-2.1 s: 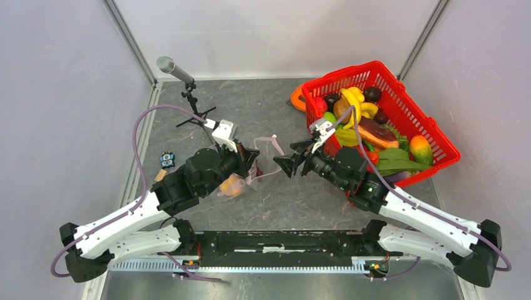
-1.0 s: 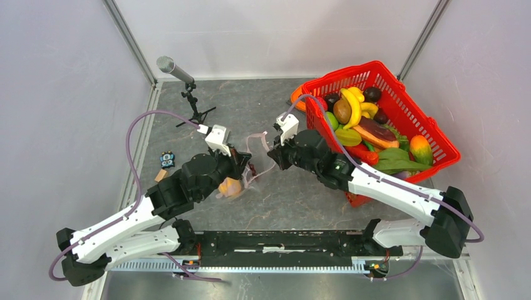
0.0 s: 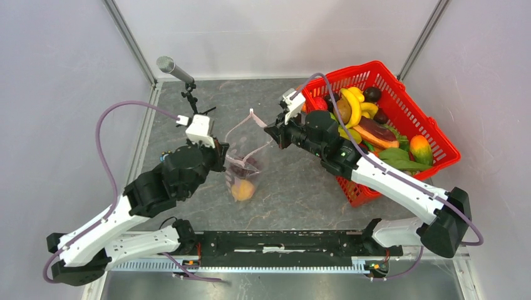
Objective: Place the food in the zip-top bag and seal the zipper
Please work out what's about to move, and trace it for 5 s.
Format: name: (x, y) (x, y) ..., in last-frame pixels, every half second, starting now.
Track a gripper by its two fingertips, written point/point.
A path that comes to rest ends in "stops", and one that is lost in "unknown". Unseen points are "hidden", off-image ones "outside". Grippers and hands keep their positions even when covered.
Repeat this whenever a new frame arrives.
maroon meat slice with orange rind: (376, 133) (376, 133) (376, 133) (376, 133) (376, 133) (372, 133) (361, 133) (357, 135) (358, 133) (366, 125) (371, 112)
yellow banana: (353, 108) (353, 108) (353, 108) (353, 108) (353, 108) (353, 107) (354, 105) (354, 106) (358, 105) (364, 100) (356, 91)
yellow banana: (367, 109) (367, 109) (367, 109) (367, 109) (367, 109) (367, 109) (368, 109) (369, 109) (370, 108) (374, 105) (379, 102)
robot's left gripper: (228, 144)/(228, 144) (241, 145)/(241, 145) (245, 146)/(245, 146) (245, 147)/(245, 147) (247, 148)/(247, 148) (248, 148)/(248, 148) stops
robot's right gripper: (265, 127)/(265, 127) (285, 125)/(304, 111) (358, 119)/(381, 117) (376, 127)/(400, 130) (375, 127)/(398, 133) (368, 125)/(381, 126) (363, 128)/(369, 128) (355, 133)/(370, 136) (355, 133)/(360, 137) (374, 125)/(377, 126) (384, 119)/(387, 119)

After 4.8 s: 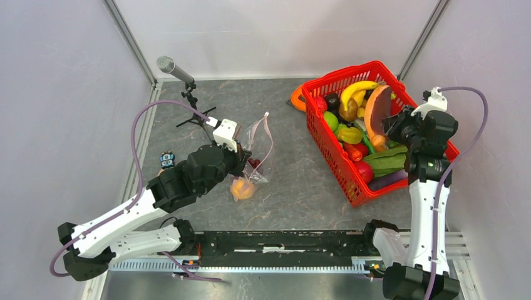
clear zip-top bag: (252, 161) (253, 161) (254, 162) (263, 162) (267, 162) (268, 162) (269, 164) (273, 167) (276, 167) (276, 165) (271, 163)
round orange fruit: (242, 189) (242, 189) (242, 189) (244, 188) (246, 189) (246, 189) (245, 188) (244, 187) (248, 180) (252, 174) (250, 180)
dark red grape bunch: (251, 166) (252, 166) (253, 167) (256, 168) (259, 171) (260, 173) (258, 175) (258, 176) hidden hidden hidden
maroon meat slice with orange rind: (378, 114) (354, 108) (341, 110) (321, 124) (323, 145) (322, 151) (316, 160) (308, 165) (295, 167) (285, 166) (276, 169)
yellow banana: (355, 90) (358, 94) (358, 102) (351, 100) stops
robot's left gripper: (250, 152)/(250, 152) (251, 152)/(251, 152) (253, 152)/(253, 152) (270, 152)/(270, 152) (278, 151)/(278, 151) (281, 149)/(281, 149) (285, 151)/(285, 151) (296, 158)/(296, 158) (295, 161)/(295, 161) (294, 162)/(294, 162) (273, 144)/(273, 144)
robot's right gripper: (385, 120)/(388, 121) (367, 114)/(370, 113) (354, 119)/(356, 118) (333, 129)/(335, 128) (333, 146)/(336, 146) (334, 152)/(336, 152) (327, 161)/(329, 161) (314, 160)/(316, 160) (293, 157)/(295, 158) (287, 153)/(289, 153) (278, 148)/(288, 144)

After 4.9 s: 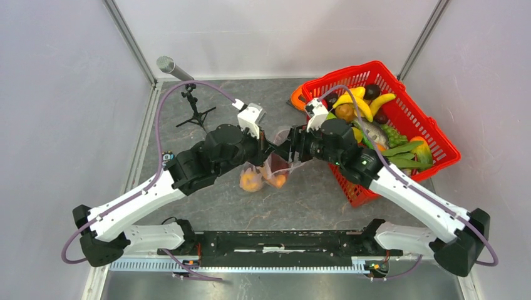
clear zip-top bag: (272, 163) (261, 159) (252, 156) (248, 159) (250, 164) stops
round orange fruit: (251, 180) (244, 181) (236, 180) (223, 180) (219, 186) stops
maroon meat slice with orange rind: (278, 170) (262, 164) (254, 164) (245, 168) (249, 176) stops
yellow banana: (353, 102) (353, 102) (351, 101) (351, 100) (351, 100) (353, 100) (354, 99) (353, 94) (339, 94) (294, 137) (270, 174)
robot's left gripper: (276, 146)/(276, 146) (251, 136)/(251, 136) (245, 134)/(245, 134) (231, 126)/(231, 126) (256, 144)/(256, 144) (262, 148)/(262, 148) stops
robot's right gripper: (275, 149)/(288, 145) (297, 140)/(299, 138) (325, 124)/(332, 122) (352, 109)/(369, 110) (345, 109)/(364, 113) (334, 98)/(352, 104) (339, 96)/(346, 99) (344, 102)/(344, 102) (327, 114)/(327, 114) (294, 161)/(294, 161) (281, 199)/(281, 199)

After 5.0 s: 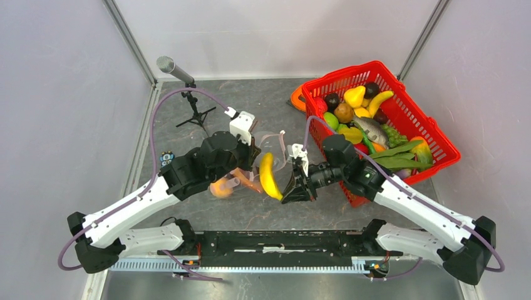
maroon meat slice with orange rind: (250, 178) (249, 184) (256, 186) (262, 182) (250, 180) (246, 178) (250, 181) stops
yellow banana: (268, 177) (261, 170) (264, 164) (263, 161) (249, 163) (242, 162) (248, 164) stops
robot's left gripper: (260, 149)/(260, 149) (260, 159)/(260, 159) (264, 171)/(264, 171) (266, 169)/(266, 169) (250, 150)/(250, 150) (237, 145)/(237, 145) (247, 148)/(247, 148) stops
robot's right gripper: (280, 199)/(280, 199) (273, 190)/(273, 190) (273, 182)/(273, 182) (265, 175)/(265, 174) (258, 171)/(263, 162) (282, 143)/(292, 130) (343, 109)/(368, 110) (377, 99)/(397, 110) (379, 94)/(393, 106) (386, 91)/(395, 103) (389, 88)/(396, 97)

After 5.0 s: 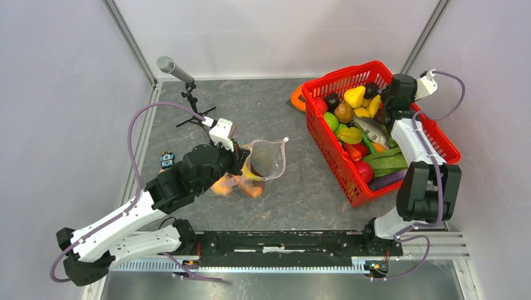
yellow banana: (378, 102) (378, 102) (377, 104) (356, 100) (336, 122) (313, 155) (293, 154) (282, 156) (281, 164) (273, 165) (260, 169)
robot's right gripper: (389, 88)/(396, 97) (388, 93)/(391, 97) (388, 93)/(392, 97) (362, 98)/(366, 98) (348, 125)/(350, 120) (324, 153)/(323, 147) (305, 156)/(305, 149) (284, 163)/(284, 156) (290, 166)/(290, 159) (279, 166)/(279, 160) (264, 171)/(265, 165)

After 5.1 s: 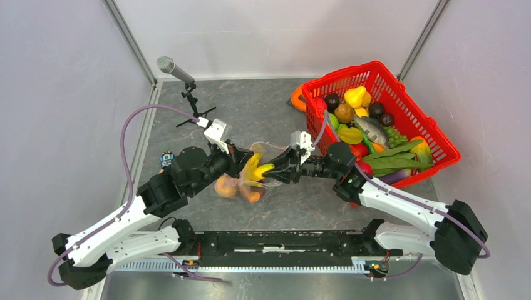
yellow banana: (248, 169) (245, 172) (236, 178) stops
yellow banana: (258, 170) (251, 169) stops
robot's left gripper: (252, 151)/(252, 151) (249, 150)/(249, 150) (245, 148)/(245, 148) (236, 146)/(236, 146) stops
robot's right gripper: (262, 172)/(263, 166) (250, 174)/(250, 167) (243, 177)/(246, 156) (257, 174)/(260, 149) (281, 141)/(298, 123) (320, 118)/(345, 111) (345, 109)/(373, 107) (342, 102)/(365, 102) (334, 111)/(355, 111) (343, 111)/(353, 111) (347, 107)/(358, 107)

